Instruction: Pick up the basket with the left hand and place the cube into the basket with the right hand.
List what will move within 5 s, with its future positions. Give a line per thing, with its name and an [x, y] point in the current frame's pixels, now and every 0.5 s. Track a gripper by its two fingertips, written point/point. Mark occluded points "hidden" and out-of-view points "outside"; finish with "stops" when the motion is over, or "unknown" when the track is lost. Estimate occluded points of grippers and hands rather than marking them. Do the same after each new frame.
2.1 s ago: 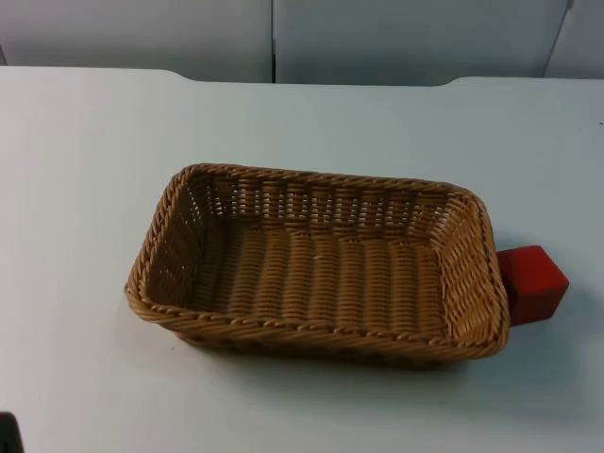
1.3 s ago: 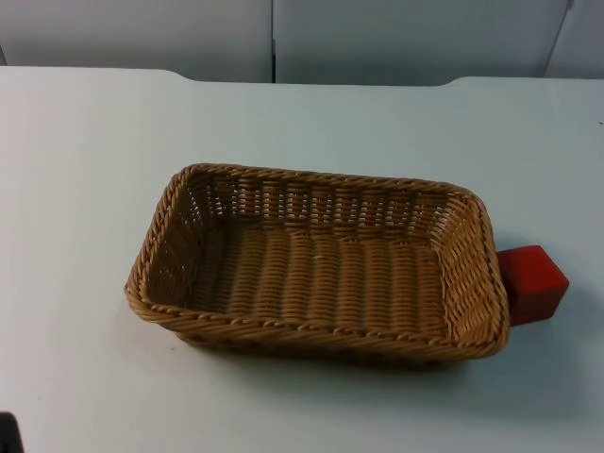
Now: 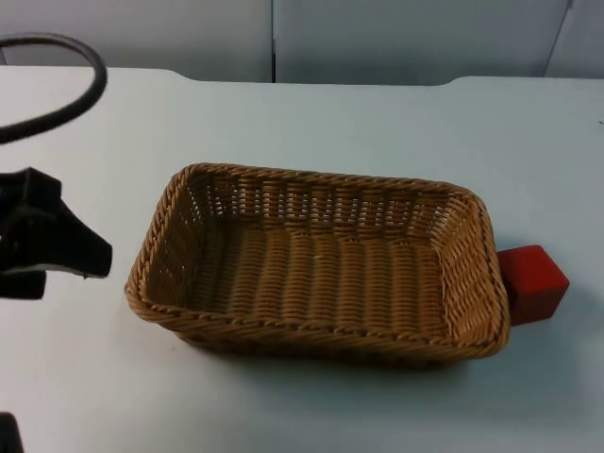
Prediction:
brown wicker basket: [320, 265] [320, 265] [319, 265] [315, 272] [296, 270] [258, 240] [219, 210] [240, 180] [261, 156] [252, 142] [251, 143]
left gripper: [106, 264]/[40, 288] [183, 245]/[118, 251] [161, 263]/[124, 259] [164, 258]/[139, 254] [144, 235]/[121, 233] [106, 195]/[84, 196] [67, 155]/[46, 158] [71, 132]/[47, 138] [82, 113]/[58, 123] [73, 107]/[48, 117] [73, 107]/[49, 117]

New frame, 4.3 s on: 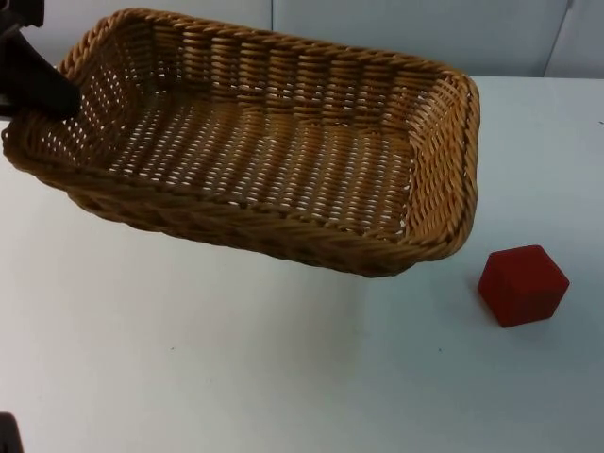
right gripper: outside outside outside outside outside outside [599, 227]/[602, 225] [564, 196]/[602, 192] [522, 250]/[602, 244] [517, 273]/[602, 265] [498, 249]/[601, 242]

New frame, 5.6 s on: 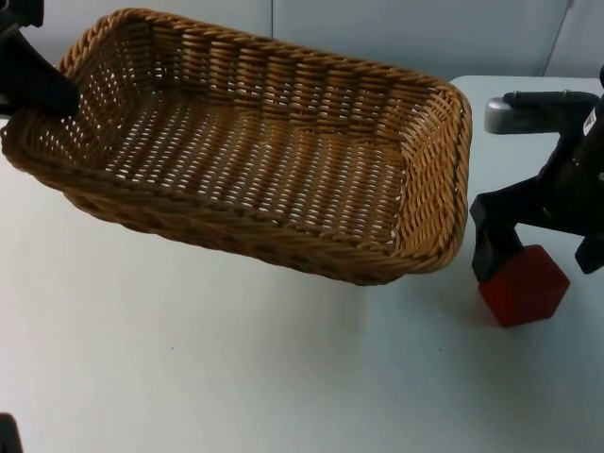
brown wicker basket: [245, 146] [245, 146] [244, 146] [244, 146] [240, 148] [234, 154] [230, 159] [230, 159] [229, 159] [267, 148] [304, 155]
red cube: [523, 285] [527, 286] [539, 244] [552, 68] [412, 19] [310, 112] [230, 186] [235, 187] [241, 189] [271, 171] [300, 173]
left gripper: [73, 107]/[48, 117] [72, 106]/[47, 116] [72, 106]/[47, 116] [72, 106]/[47, 116] [71, 106]/[46, 116] [70, 106]/[45, 117] [69, 107]/[44, 117] [69, 107]/[44, 117] [69, 107]/[44, 117] [94, 107]/[66, 116] [128, 128]/[99, 140]
right gripper: [481, 279]/[585, 270] [491, 291]/[574, 278] [507, 255]/[577, 240] [547, 99]/[602, 82] outside outside [249, 51]/[327, 75] outside outside outside outside

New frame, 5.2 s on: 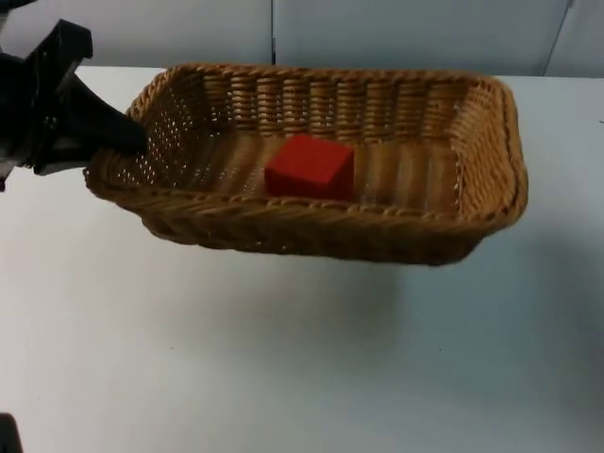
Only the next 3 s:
brown wicker basket: [315, 162] [313, 194] [311, 225] [310, 243] stops
red cube: [310, 180] [304, 207] [299, 233] [296, 249] stops

